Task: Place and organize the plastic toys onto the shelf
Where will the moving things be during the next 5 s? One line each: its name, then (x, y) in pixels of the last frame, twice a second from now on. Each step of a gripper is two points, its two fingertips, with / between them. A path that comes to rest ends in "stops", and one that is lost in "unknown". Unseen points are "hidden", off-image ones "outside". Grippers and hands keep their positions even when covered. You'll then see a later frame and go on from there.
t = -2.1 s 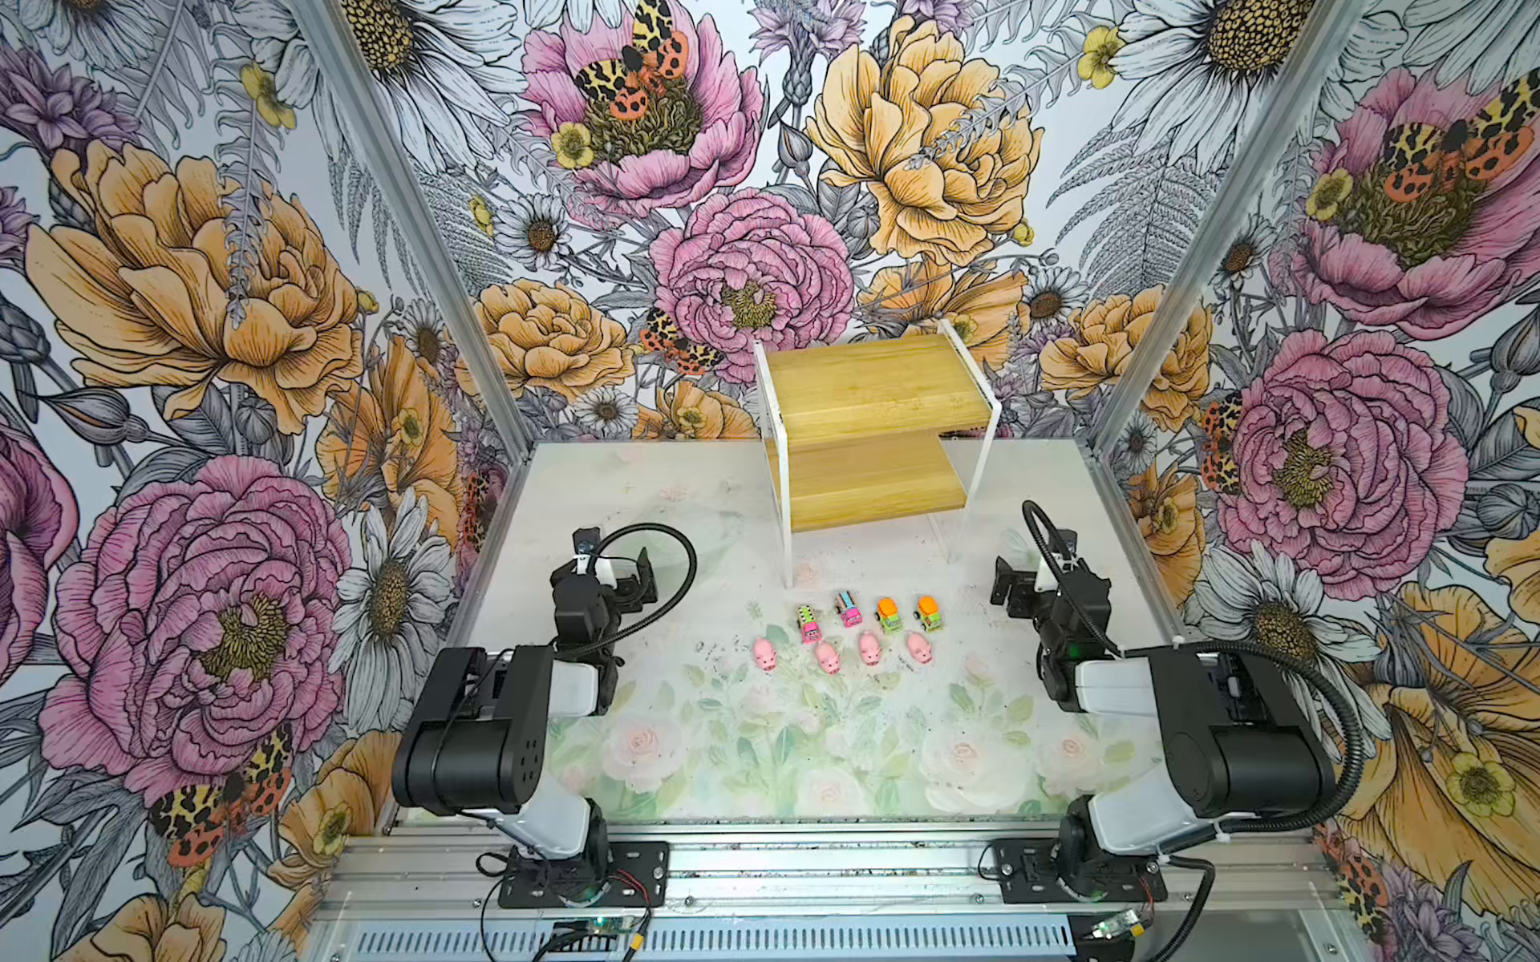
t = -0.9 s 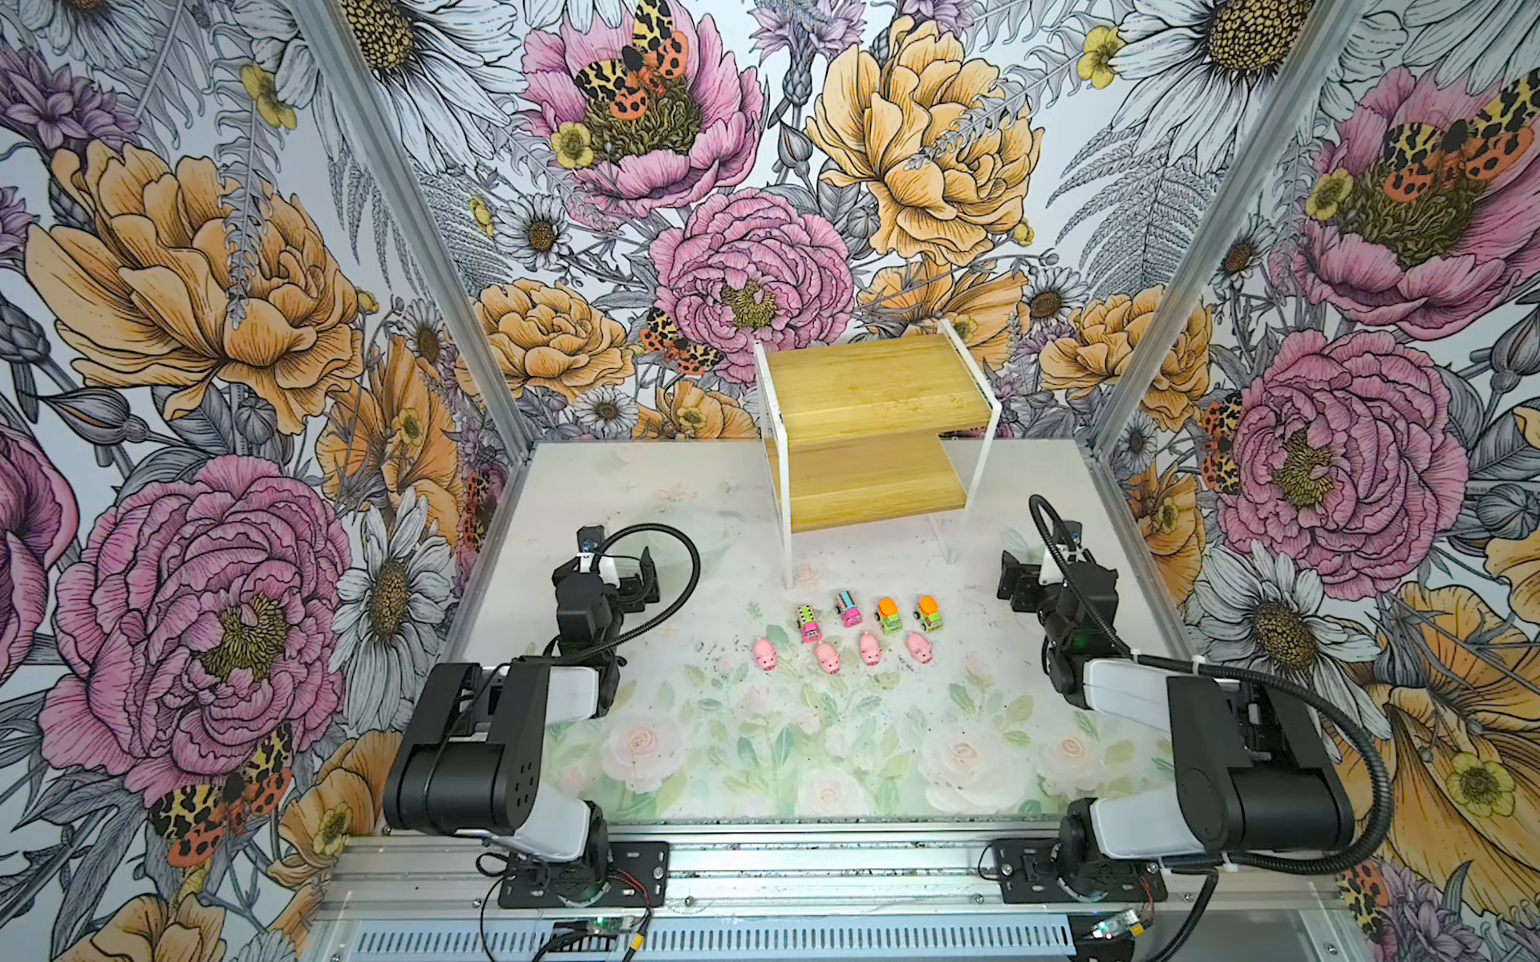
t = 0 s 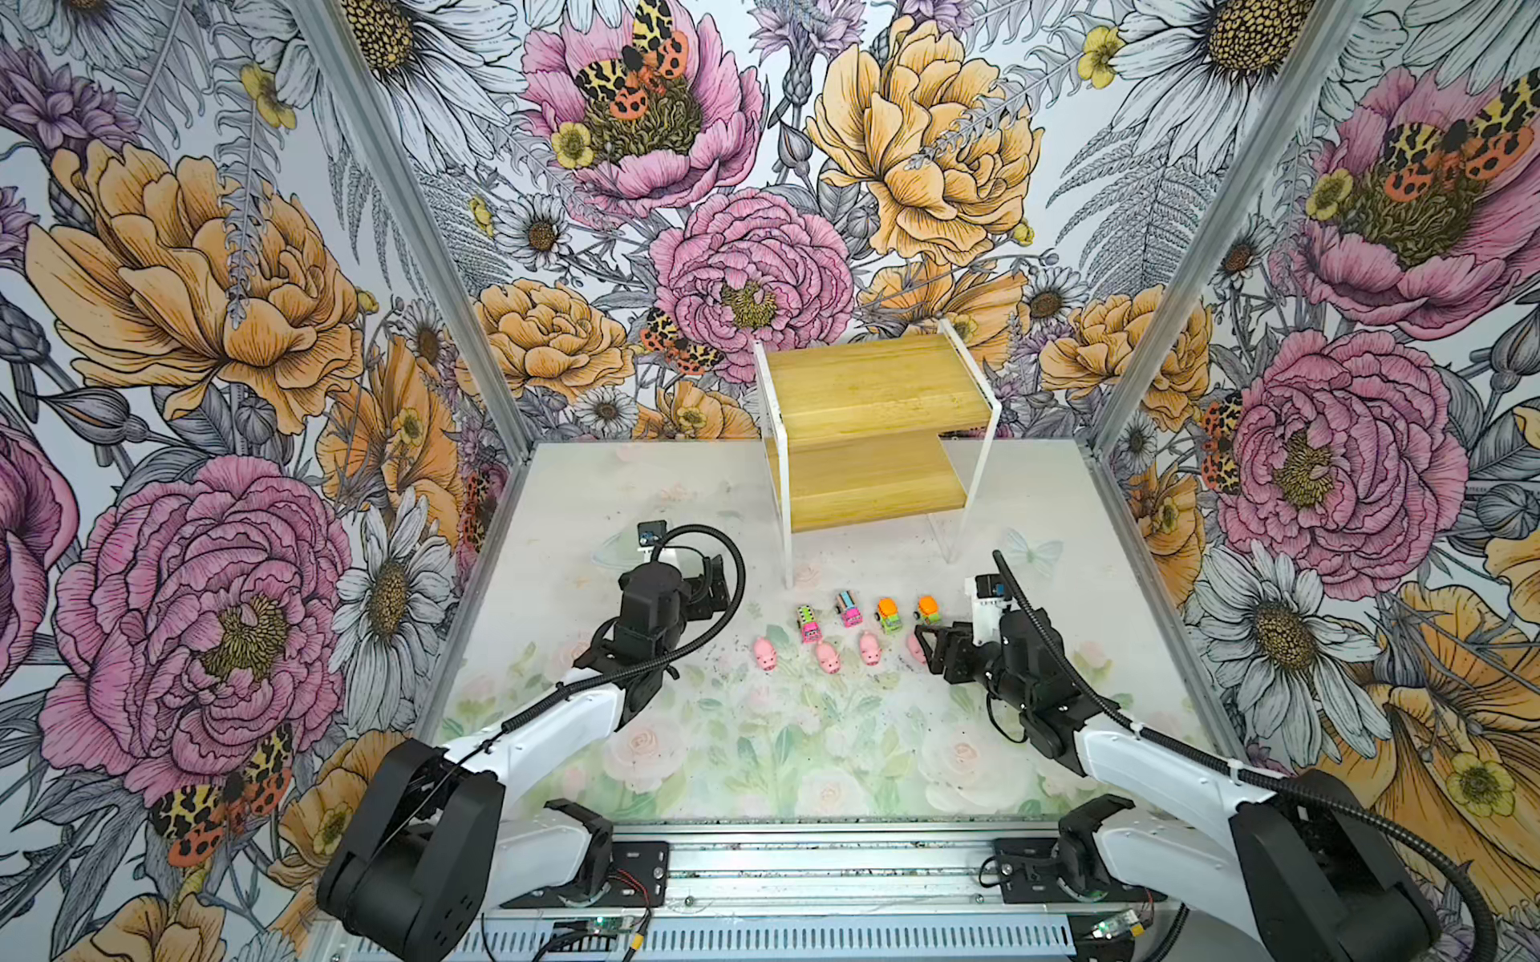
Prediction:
pink toy pig: (917, 647) (917, 647) (917, 647) (917, 647) (917, 647) (917, 647) (916, 648) (917, 642) (923, 577) (929, 489) (931, 485)
robot's left gripper: (659, 565)/(720, 560) (667, 604)/(725, 595) (667, 607)/(725, 597) (664, 616)/(723, 608) stops
robot's right gripper: (918, 629)/(952, 628) (914, 644)/(946, 645) (907, 639)/(933, 639) (905, 645)/(926, 643) (904, 646)/(925, 644) (900, 654)/(926, 651) (906, 659)/(926, 656) (911, 657)/(926, 655) (914, 583)/(929, 581) (920, 493)/(934, 492) (928, 490)/(942, 491)

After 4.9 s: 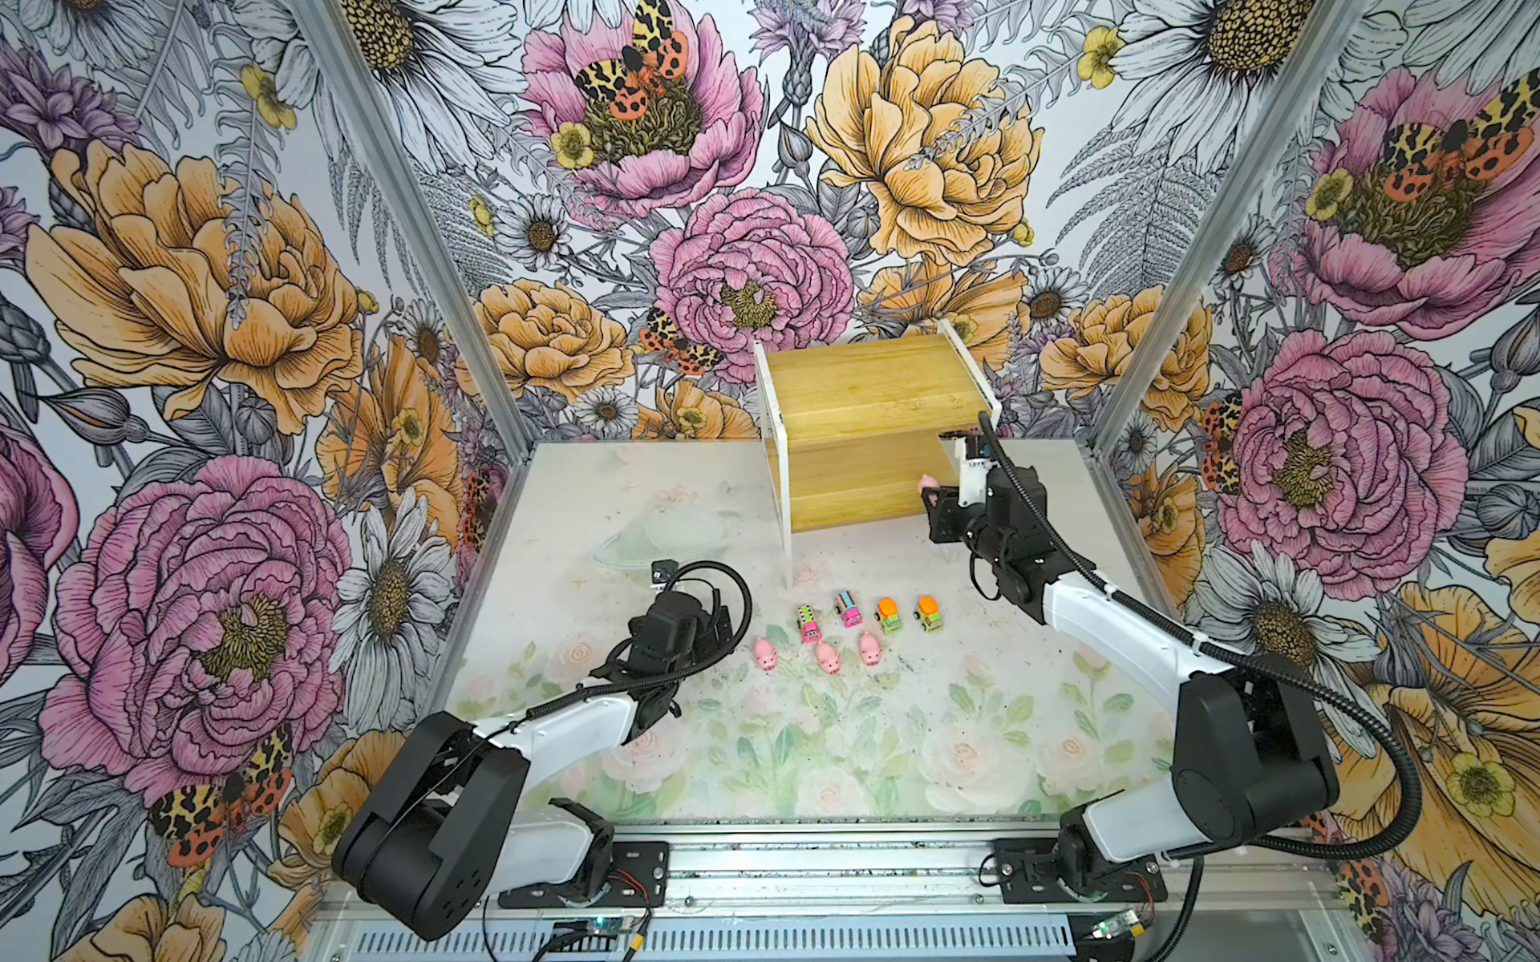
robot's right gripper: (924, 492)/(939, 491) (935, 489)/(950, 490) (931, 497)/(945, 498) (930, 484)/(945, 486) (927, 487)/(943, 488) (926, 487)/(948, 489) (921, 493)/(954, 495) (926, 536)/(960, 535) (885, 655)/(912, 649) (866, 661)/(892, 654) (859, 657)/(882, 652)

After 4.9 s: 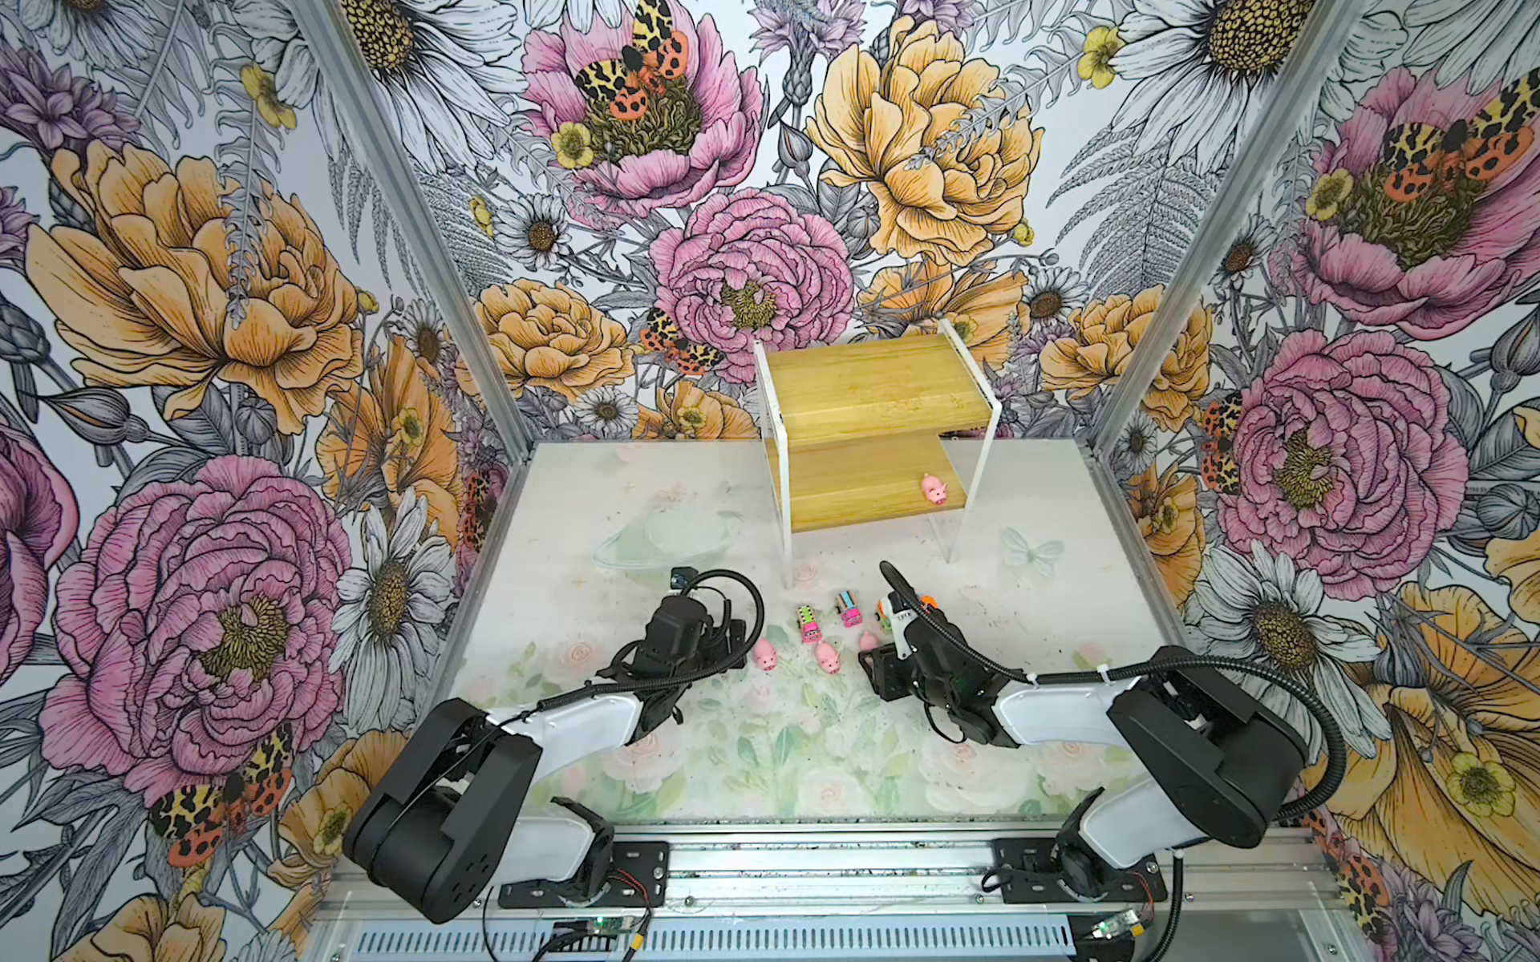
pink toy pig: (869, 647) (869, 647) (869, 647) (869, 645) (871, 645) (877, 650) (881, 653) (883, 654) (883, 653) (887, 645) (899, 600)
robot's right gripper: (860, 657)/(884, 652) (860, 656)/(878, 652) (857, 655)/(879, 650) (862, 653)/(877, 650) (865, 653)/(877, 649) (869, 662)/(885, 657) (888, 665)/(913, 661) (879, 673)/(903, 669) (879, 663)/(896, 661) (882, 655)/(895, 653) (895, 622)/(907, 620)

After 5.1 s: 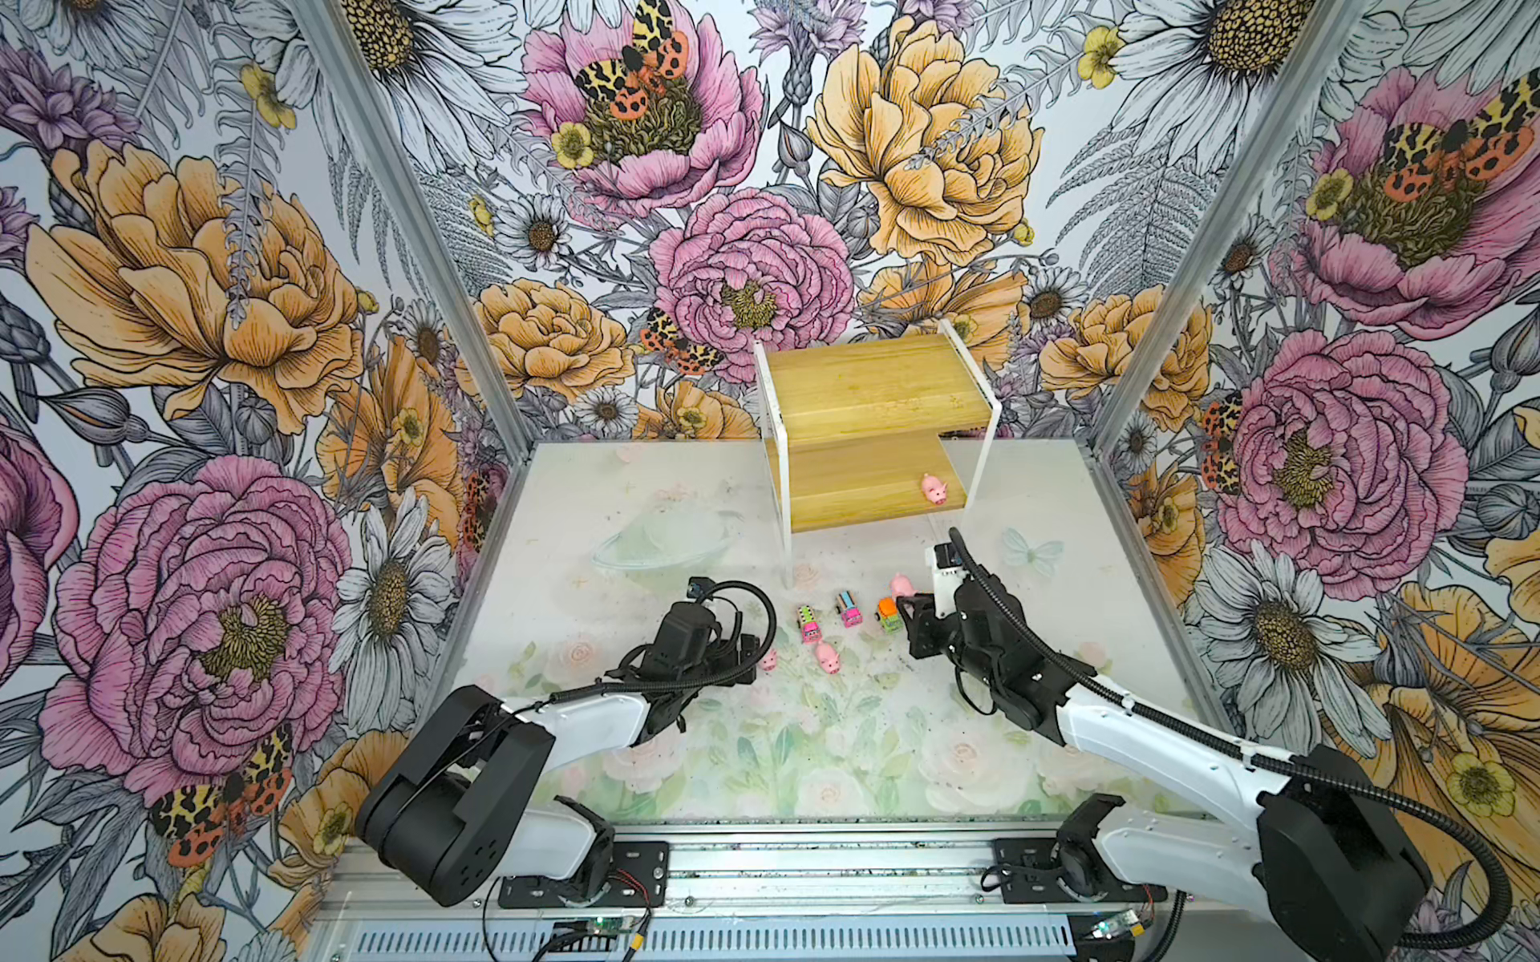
pink toy pig: (902, 589) (900, 517) (900, 509) (900, 499) stops
robot's right gripper: (899, 601)/(911, 599) (898, 530)/(911, 528) (899, 515)/(911, 513) (897, 512)/(910, 511) (898, 504)/(910, 503) (897, 505)/(909, 504) (892, 503)/(913, 501) (897, 520)/(926, 516) (869, 649)/(896, 639) (839, 665)/(864, 655) (819, 663)/(842, 653)

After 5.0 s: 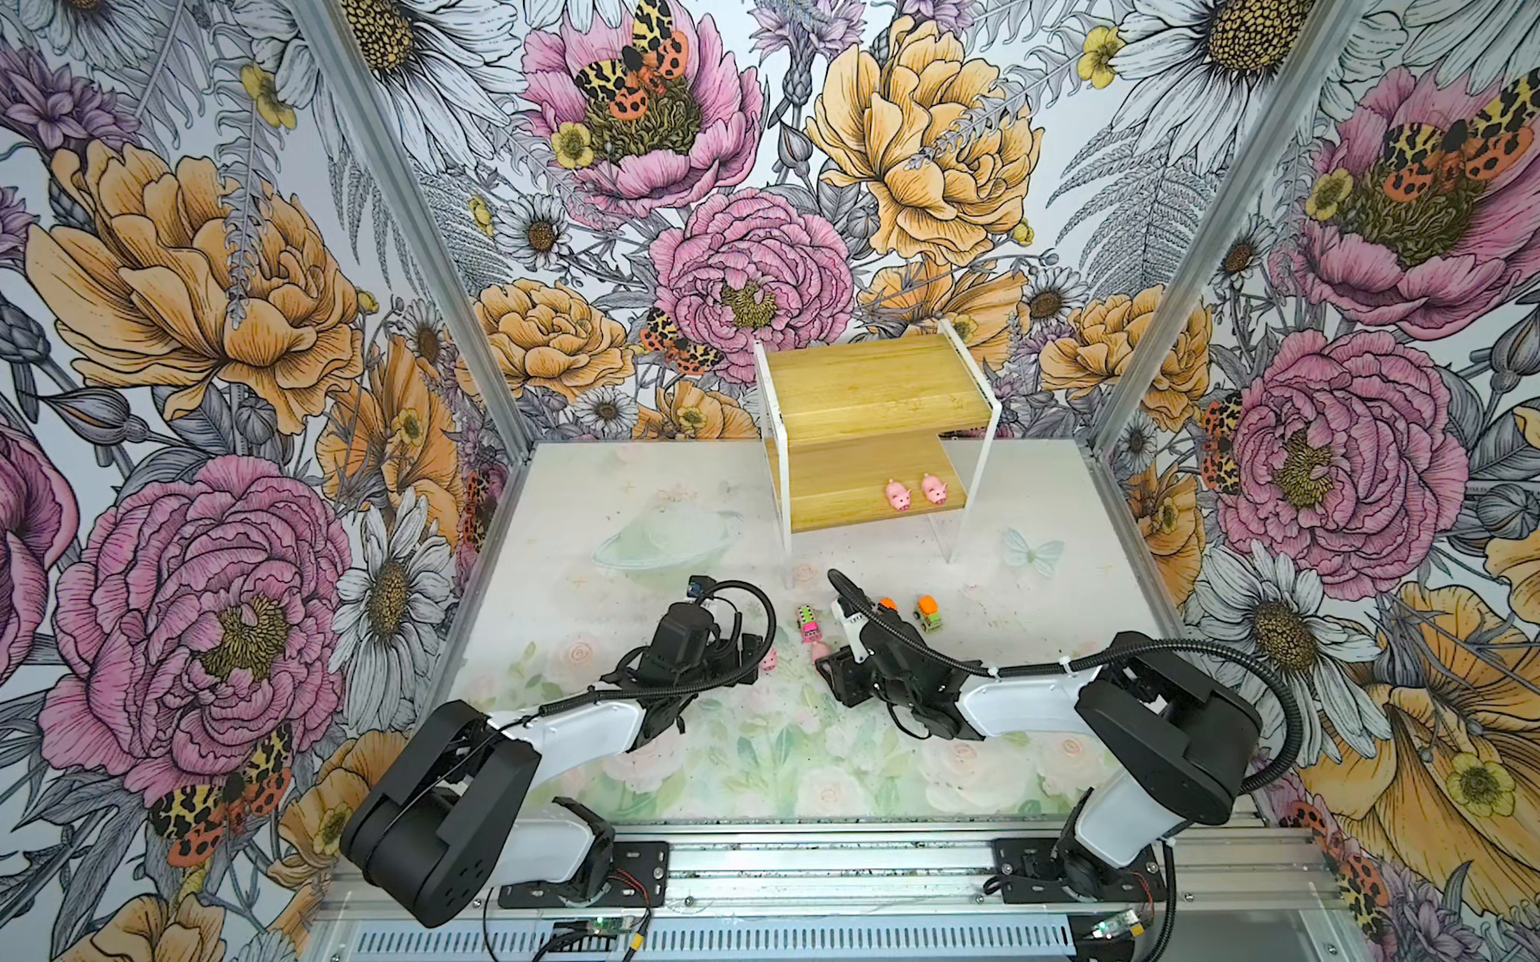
pink toy pig: (828, 657) (828, 657) (828, 657) (830, 651) (833, 645) (847, 574) (861, 503) stops
robot's right gripper: (819, 663)/(842, 653) (819, 661)/(842, 652) (822, 666)/(844, 658) (826, 664)/(839, 659) (828, 657)/(841, 652) (859, 581)/(871, 577) (858, 515)/(871, 510) stops

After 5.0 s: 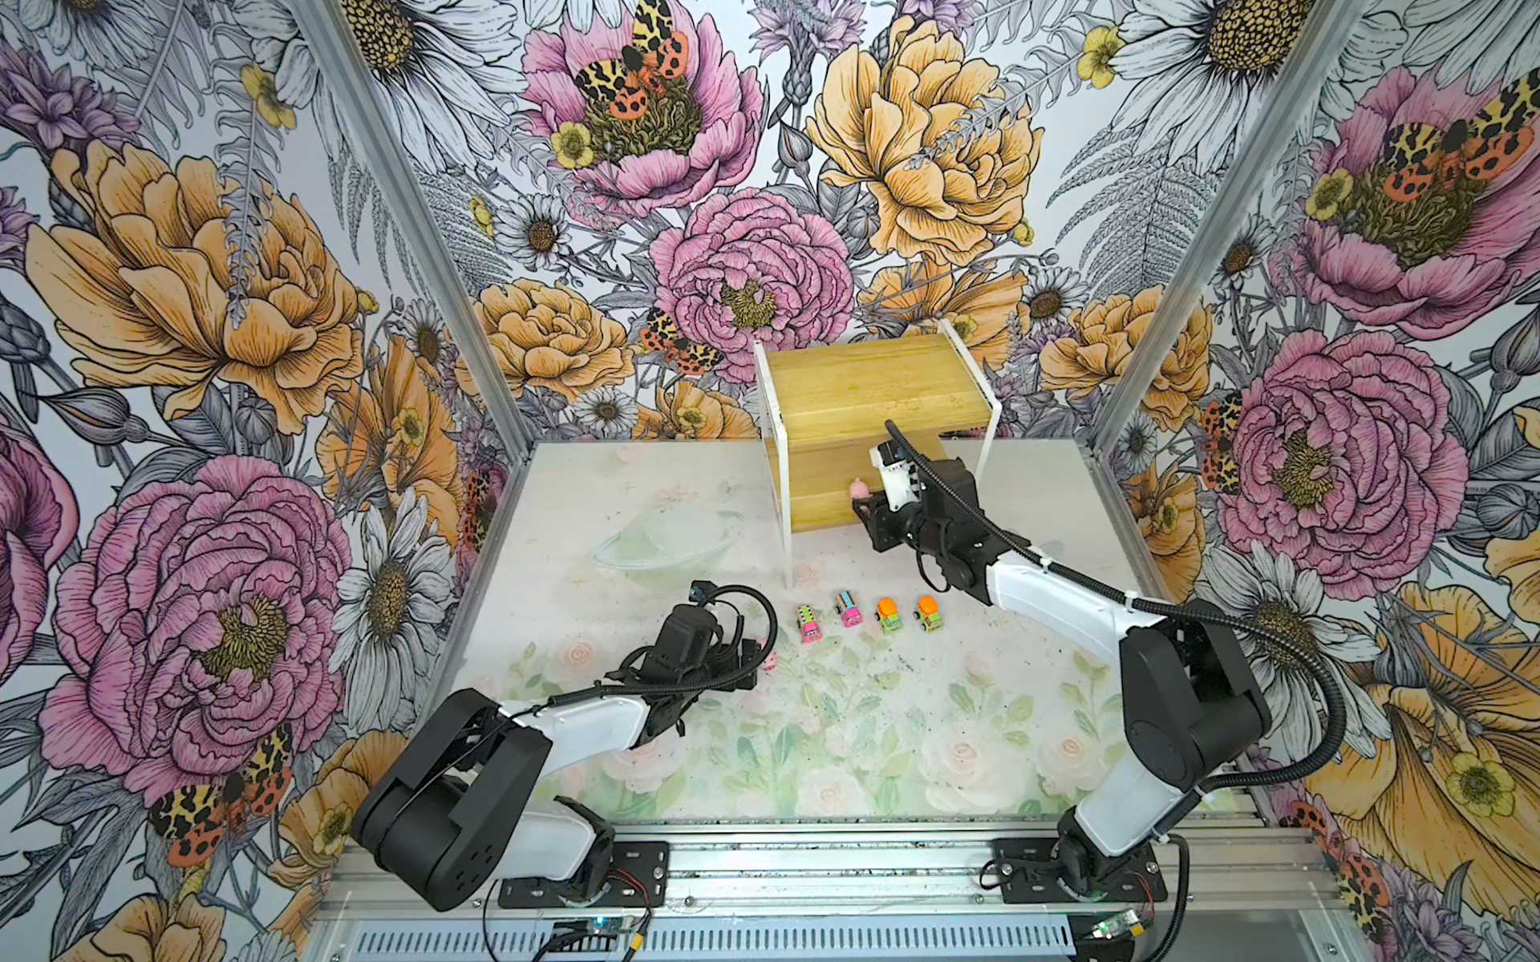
pink toy pig: (765, 652) (765, 652) (765, 652) (765, 652) (765, 652) (765, 652) (765, 652) (763, 652) (763, 652) (777, 635) (821, 577)
robot's left gripper: (703, 645)/(759, 650) (704, 645)/(759, 650) (705, 643)/(760, 648) (705, 643)/(760, 648) (717, 645)/(771, 651) (698, 649)/(752, 644) (675, 654)/(727, 640) (677, 659)/(728, 644) (677, 660)/(728, 645) (678, 663)/(729, 648) (712, 652)/(763, 651)
robot's right gripper: (854, 504)/(868, 499) (853, 507)/(867, 501) (851, 507)/(869, 500) (853, 520)/(876, 510) (828, 620)/(850, 604) (790, 675)/(810, 660) (759, 662)/(780, 648) (758, 667)/(776, 655) (761, 663)/(773, 655) (776, 648)/(787, 641) (817, 591)/(830, 585)

